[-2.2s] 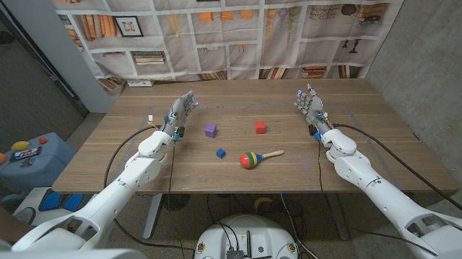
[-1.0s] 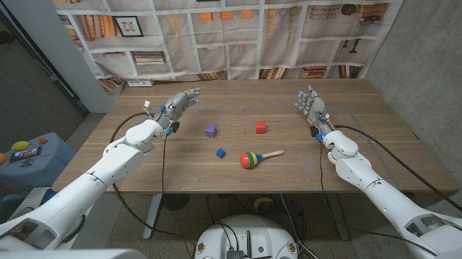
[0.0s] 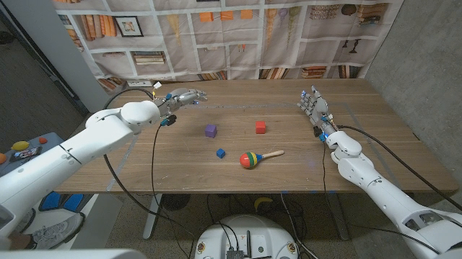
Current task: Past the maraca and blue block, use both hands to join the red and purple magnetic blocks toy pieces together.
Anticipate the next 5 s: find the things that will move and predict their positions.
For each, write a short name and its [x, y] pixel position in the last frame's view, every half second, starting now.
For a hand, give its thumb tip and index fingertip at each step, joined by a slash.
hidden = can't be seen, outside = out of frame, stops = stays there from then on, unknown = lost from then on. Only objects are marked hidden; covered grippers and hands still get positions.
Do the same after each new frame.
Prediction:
left robot hand: [206, 99]/[206, 94] [206, 105]/[207, 98] [205, 111]/[208, 101] [203, 117]/[208, 105] [201, 121]/[208, 107] [201, 125]/[208, 111] [202, 128]/[209, 114] [204, 130]/[210, 116] [206, 133]/[212, 118] [208, 135]/[212, 121] [209, 135]/[212, 123]

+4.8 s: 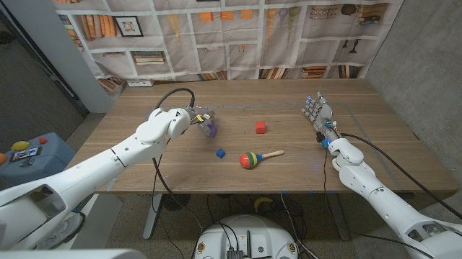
right robot hand: [319, 92]/[309, 97] [319, 93]/[310, 98] [319, 93]/[310, 98] [319, 93]/[310, 98] [318, 91]/[309, 95] [310, 89]/[304, 93] [299, 92]/[296, 89] [286, 95]/[290, 89] [279, 103]/[284, 91] [275, 108]/[279, 94] [271, 114]/[274, 97]

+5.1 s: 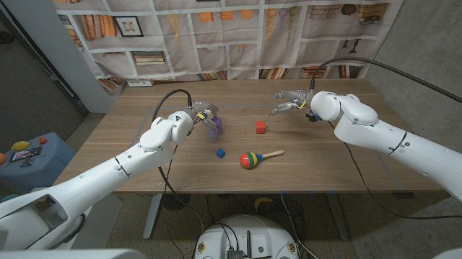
right robot hand: [270, 115]/[273, 97] [266, 121]/[268, 102] [264, 125]/[265, 107] [262, 128]/[262, 112] [261, 131]/[261, 115] [261, 132]/[261, 118] [261, 132]/[261, 119] [261, 131]/[261, 119] [261, 130]/[261, 119] [262, 127]/[262, 116] [263, 124]/[263, 112]

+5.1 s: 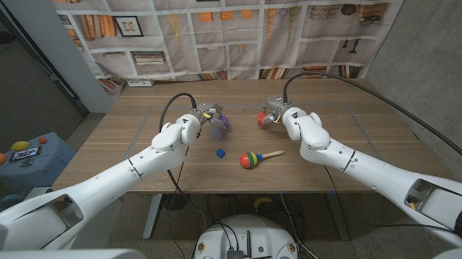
purple magnetic block: [223, 122] [226, 121] [230, 121] [233, 120] stops
red magnetic block: [262, 119] [261, 117] [258, 116] [255, 116] [252, 117] [250, 117] [248, 117] stops
left robot hand: [224, 128]/[222, 115] [227, 127]/[225, 115] [231, 126]/[228, 114] [234, 125]/[231, 114] [236, 125]/[233, 113] stops
right robot hand: [263, 123]/[263, 112] [262, 120]/[262, 109] [260, 120]/[259, 109] [257, 121]/[256, 109] [254, 121]/[252, 109] [251, 122]/[249, 110] [249, 122]/[247, 110] [248, 121]/[245, 110] stops

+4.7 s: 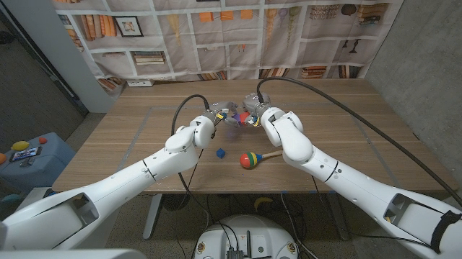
purple magnetic block: [235, 119] [235, 119] [235, 119] [235, 119] [234, 119] [232, 118] [227, 117] [222, 117] [218, 118] [214, 120] [211, 125]
red magnetic block: [245, 118] [245, 118] [244, 117] [244, 117] [243, 117] [241, 117] [236, 117] [232, 117] [228, 118] [224, 121] [221, 125]
left robot hand: [238, 124]/[236, 112] [238, 124]/[236, 112] [238, 124]/[235, 112] [237, 124]/[235, 112] [236, 125]/[233, 112] [233, 125]/[231, 111] [227, 125]/[227, 110] [221, 123]/[222, 110] [217, 123]/[218, 111] [214, 125]/[214, 113] [211, 129]/[212, 118]
right robot hand: [246, 122]/[244, 110] [245, 122]/[243, 110] [246, 121]/[244, 108] [247, 121]/[244, 105] [249, 123]/[246, 101] [251, 122]/[251, 100] [254, 120]/[257, 99] [257, 116]/[262, 98] [261, 112]/[266, 97] [264, 108]/[271, 96] [267, 106]/[275, 96]

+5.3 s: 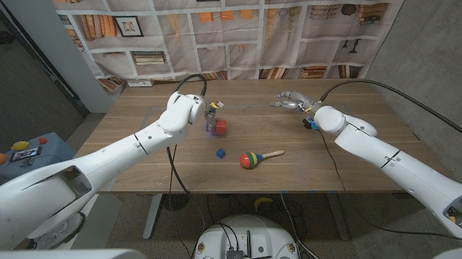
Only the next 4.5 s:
left robot hand: [210, 132]/[212, 120] [212, 135]/[212, 122] [213, 135]/[212, 123] [213, 135]/[213, 122] [212, 133]/[212, 120] [213, 129]/[211, 114] [216, 124]/[212, 110] [219, 119]/[212, 106] [219, 109]/[212, 101] [216, 100]/[209, 96]
right robot hand: [270, 104]/[278, 96] [275, 102]/[282, 96] [279, 99]/[284, 95] [280, 98]/[286, 95] [281, 98]/[287, 95] [282, 98]/[288, 94] [283, 97]/[289, 94] [285, 95]/[290, 93] [288, 91]/[292, 92] [293, 89]/[295, 93]

